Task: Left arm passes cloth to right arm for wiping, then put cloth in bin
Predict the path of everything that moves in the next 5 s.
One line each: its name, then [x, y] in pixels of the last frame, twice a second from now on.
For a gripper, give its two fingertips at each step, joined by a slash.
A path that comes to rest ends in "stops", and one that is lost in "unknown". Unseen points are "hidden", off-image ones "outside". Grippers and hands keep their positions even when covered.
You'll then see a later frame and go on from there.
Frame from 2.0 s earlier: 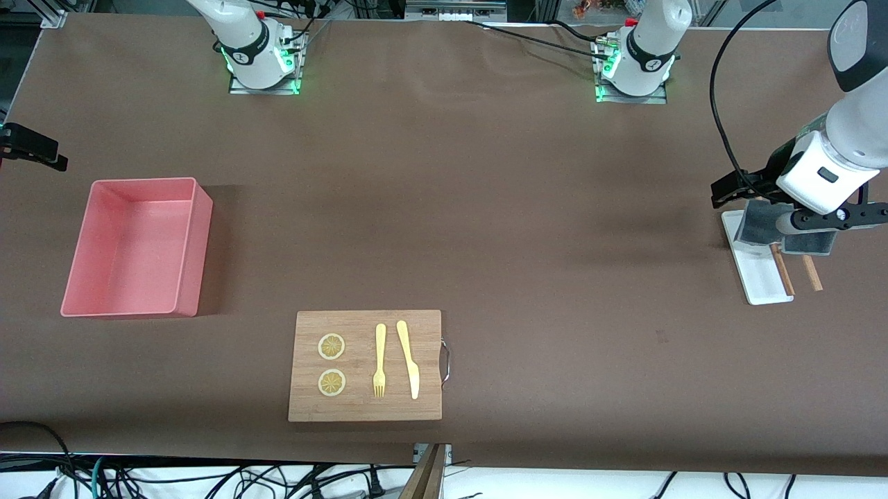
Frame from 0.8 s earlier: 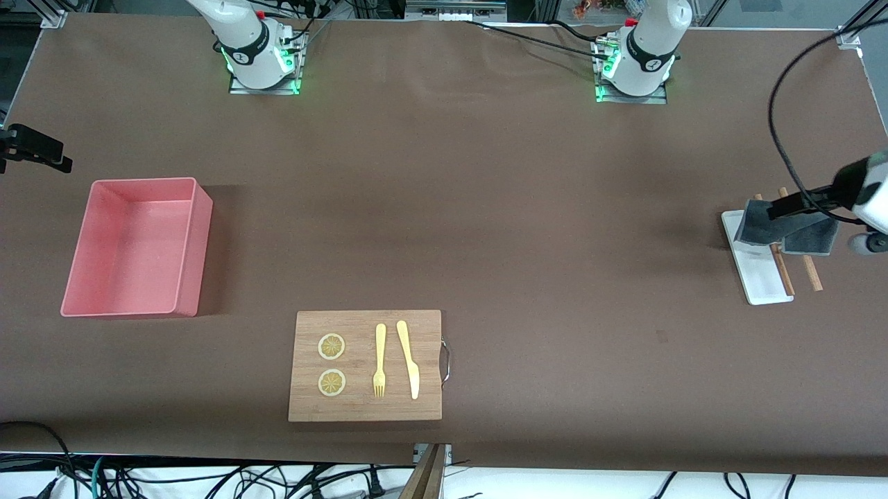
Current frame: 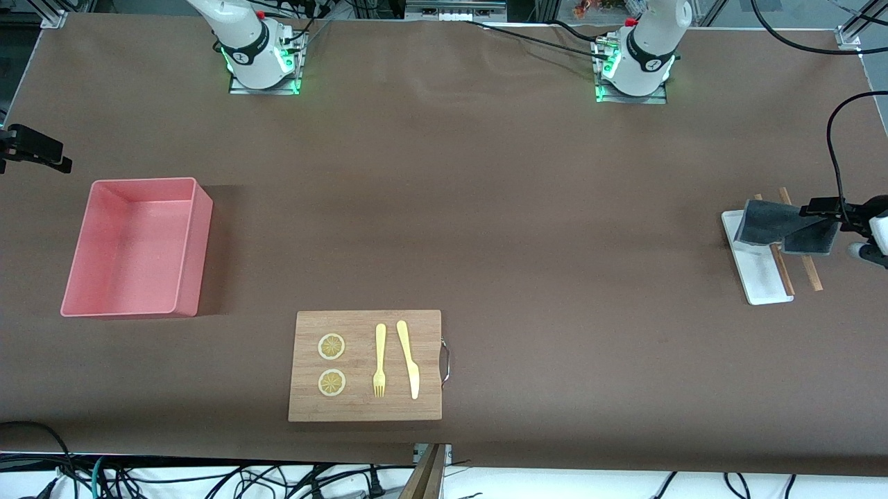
dark grey cloth: [785, 227] [785, 227] [779, 226] [771, 227] [761, 233] [705, 248] [583, 234] [472, 231] [367, 224] [356, 236] [356, 237]
robot's left gripper: [804, 211]/[843, 225] [802, 217]/[835, 238] [801, 219]/[825, 235] [809, 227]/[809, 228] [802, 228]/[803, 229] [741, 236]/[741, 236] [601, 218]/[602, 218] [476, 201]/[477, 201] [374, 204]/[375, 204] [352, 213]/[352, 213] [352, 214]/[353, 214]
robot's right gripper: [5, 167]/[67, 167] [5, 167]/[67, 167] [5, 167]/[67, 167] [5, 168]/[67, 168] [4, 169]/[66, 169] [15, 176]/[75, 176] [67, 207]/[118, 206] [157, 228]/[196, 236] [245, 232]/[277, 255] [285, 245]/[312, 274] [320, 251]/[345, 282]

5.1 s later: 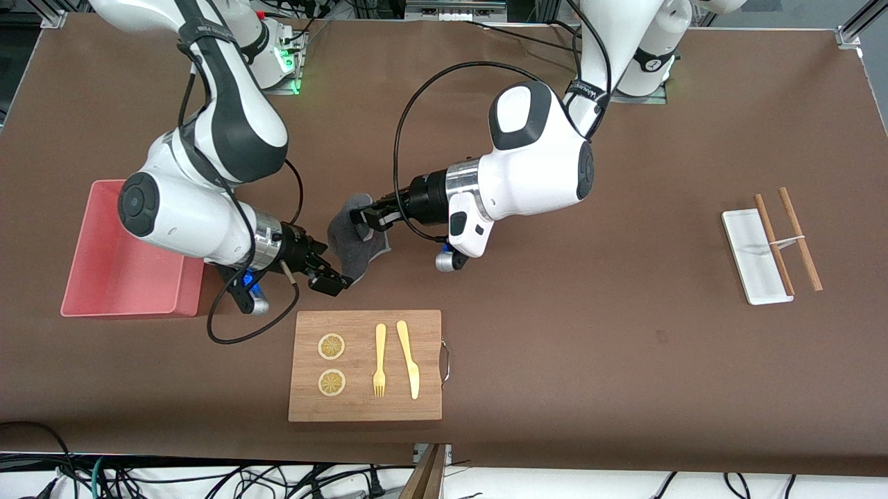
dark grey cloth: [357, 237] [361, 234] [366, 233] [378, 244] [390, 255] [394, 250] [398, 243] [401, 236] [318, 247] [303, 248] [358, 248]
robot's left gripper: [352, 215]/[353, 214] [353, 217]/[354, 216] [353, 219]/[356, 217] [372, 248]/[390, 228] [478, 261]/[494, 233] [635, 197]/[658, 179] [710, 178]/[753, 167] [704, 177]/[751, 168] [715, 182]/[765, 175] [734, 179]/[787, 173] [734, 180]/[790, 180]
robot's right gripper: [324, 252]/[347, 283] [347, 252]/[368, 277] [361, 264]/[363, 265] [355, 268]/[355, 268] [379, 256]/[380, 257] [437, 231]/[438, 232] [437, 229]/[438, 230] [373, 244]/[374, 244] [290, 249]/[291, 249] [266, 247]/[267, 247] [360, 245]/[361, 245]

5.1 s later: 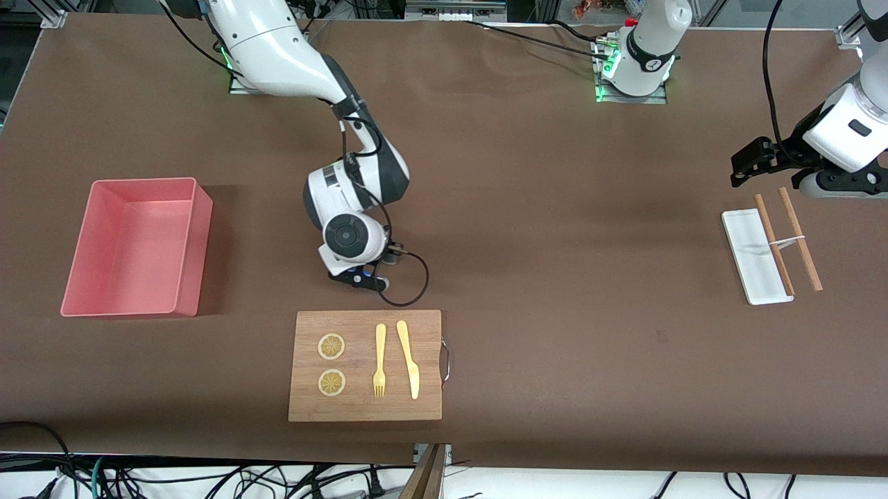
dark grey cloth: [376, 248] [428, 235] [433, 235] [415, 238] [344, 247] [268, 237] [178, 212] [116, 213] [145, 240] [153, 247] [153, 249]
robot's left gripper: [734, 181]/[791, 182] [747, 183]/[804, 184] stops
robot's right gripper: [377, 245]/[378, 245] [432, 237]/[433, 237] [461, 230]/[461, 231] [390, 239]/[391, 239] [306, 253]/[307, 253] [259, 239]/[260, 239] [132, 204]/[133, 203] [86, 215]/[87, 214] [126, 245]/[127, 244] [116, 253]/[140, 246] [76, 233]/[120, 223]

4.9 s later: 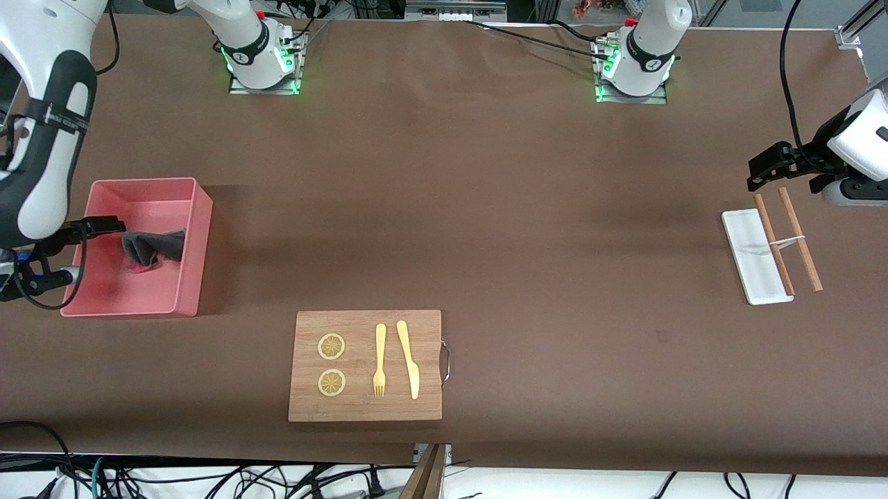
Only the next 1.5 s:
robot's right gripper: [78, 237]/[121, 226] [82, 206]/[131, 205] [72, 158]/[130, 160] [38, 141]/[99, 144]

